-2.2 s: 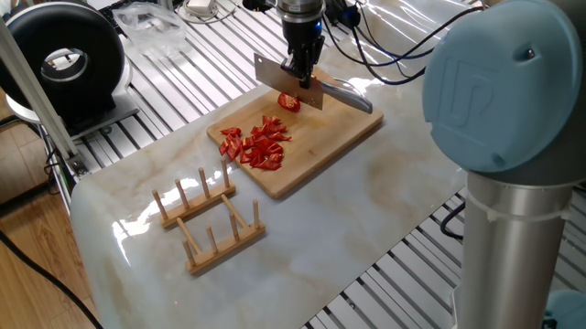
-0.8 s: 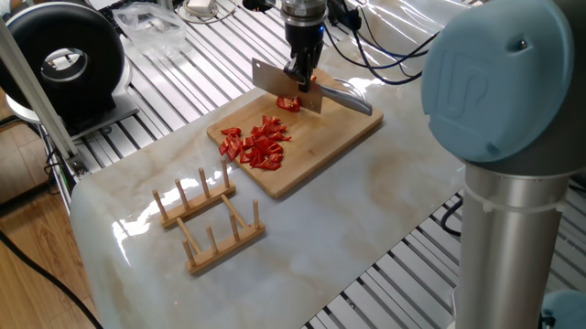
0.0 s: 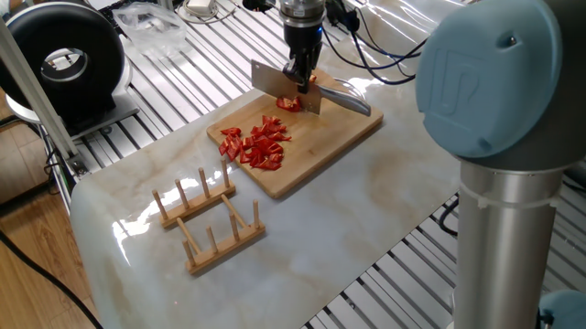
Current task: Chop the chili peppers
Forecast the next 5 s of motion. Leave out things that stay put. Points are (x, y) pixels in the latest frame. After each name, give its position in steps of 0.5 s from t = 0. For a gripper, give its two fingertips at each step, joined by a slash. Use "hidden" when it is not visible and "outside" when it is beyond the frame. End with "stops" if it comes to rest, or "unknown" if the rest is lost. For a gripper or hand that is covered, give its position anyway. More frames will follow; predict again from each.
steel cleaver: (303, 90) (300, 92) (297, 93) (297, 93) (297, 91) (295, 88) (290, 82) (289, 79) (287, 79) (284, 80) (284, 83)
gripper: (300, 94)/(300, 93) (297, 94)/(298, 94) (292, 95)/(292, 94) (293, 94)/(293, 94) (297, 91)/(297, 91) (296, 89)/(296, 88) (290, 85)/(290, 84) (290, 83)/(290, 82) (291, 79)/(292, 78) (288, 83)/(288, 82) (289, 83)/(289, 83)

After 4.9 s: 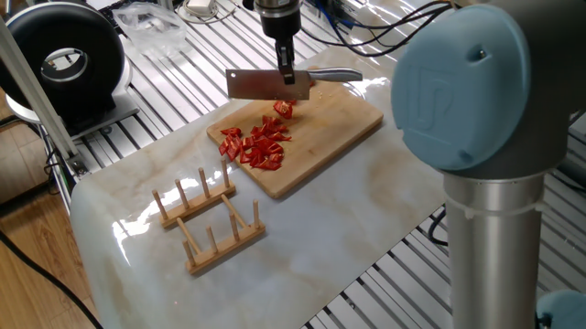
steel cleaver: (284, 82) (284, 84) (284, 86) (284, 87) (283, 89) (283, 90) (284, 90) (281, 87) (275, 84) (270, 81) (261, 86)
gripper: (289, 83)/(289, 83) (289, 84)/(289, 84) (290, 86)/(290, 85) (291, 88)/(291, 87) (289, 89)/(289, 89) (289, 91)/(289, 90) (291, 89)/(291, 89) (292, 91)/(291, 90) (289, 82)/(288, 82) (273, 82)/(273, 82) (261, 87)/(261, 87)

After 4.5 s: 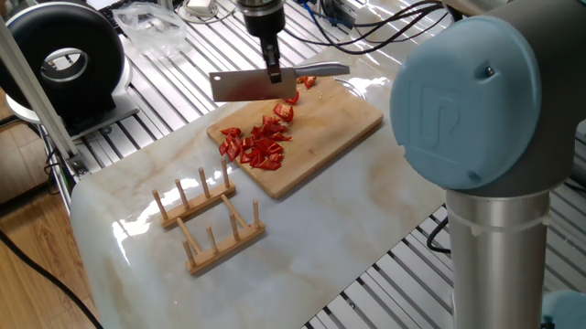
steel cleaver: (270, 81) (261, 86) (252, 90) (254, 90) (260, 88) (268, 86) (283, 85) (293, 87) stops
gripper: (277, 82)/(277, 81) (262, 86)/(262, 86) (257, 91)/(257, 91) (257, 94)/(257, 93) (262, 92)/(262, 92) (270, 87)/(270, 87) (289, 84)/(289, 84) (298, 87)/(298, 86) (299, 89)/(299, 89) stops

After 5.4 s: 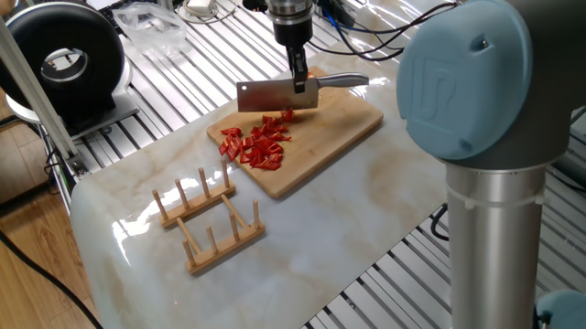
steel cleaver: (293, 91) (289, 92) (285, 93) (283, 93) (281, 94) (281, 93) (279, 88) (271, 80) (263, 74) (260, 77) (260, 81)
gripper: (298, 92)/(298, 92) (297, 95)/(297, 94) (292, 93)/(292, 92) (287, 94)/(287, 94) (286, 93)/(286, 93) (288, 91)/(288, 91) (285, 90)/(285, 90) (275, 81)/(275, 81) (266, 77)/(266, 77) (264, 81)/(264, 81) (263, 86)/(264, 85)

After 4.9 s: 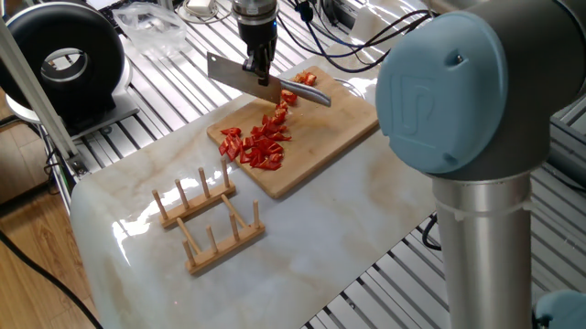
steel cleaver: (260, 80) (261, 82) (263, 84) (265, 85) (266, 87) (263, 90) (266, 82) (276, 69) (290, 62) (300, 64) (292, 66)
gripper: (264, 84)/(264, 84) (263, 87)/(263, 87) (268, 82)/(268, 81) (271, 86)/(271, 86) (269, 91)/(270, 90) (266, 94)/(266, 93) (266, 90)/(266, 89) (277, 75)/(277, 75) (296, 64)/(296, 63) (307, 64)/(307, 64) (302, 62)/(302, 62)

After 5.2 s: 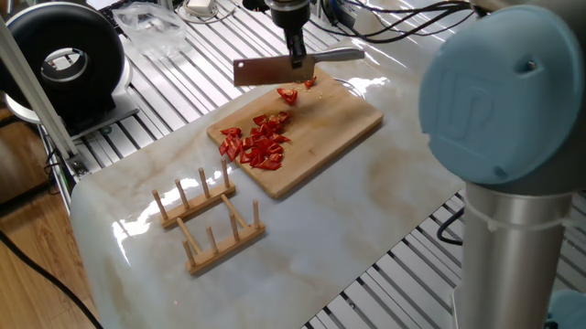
steel cleaver: (289, 67) (290, 73) (288, 73) (286, 74) (285, 76) (283, 78) (281, 80) stops
gripper: (296, 67)/(296, 66) (297, 72)/(297, 72) (294, 69)/(294, 68) (293, 73)/(293, 72) (292, 74)/(292, 74) (290, 75)/(289, 75) (288, 76)/(287, 76) (287, 79)/(287, 78) stops

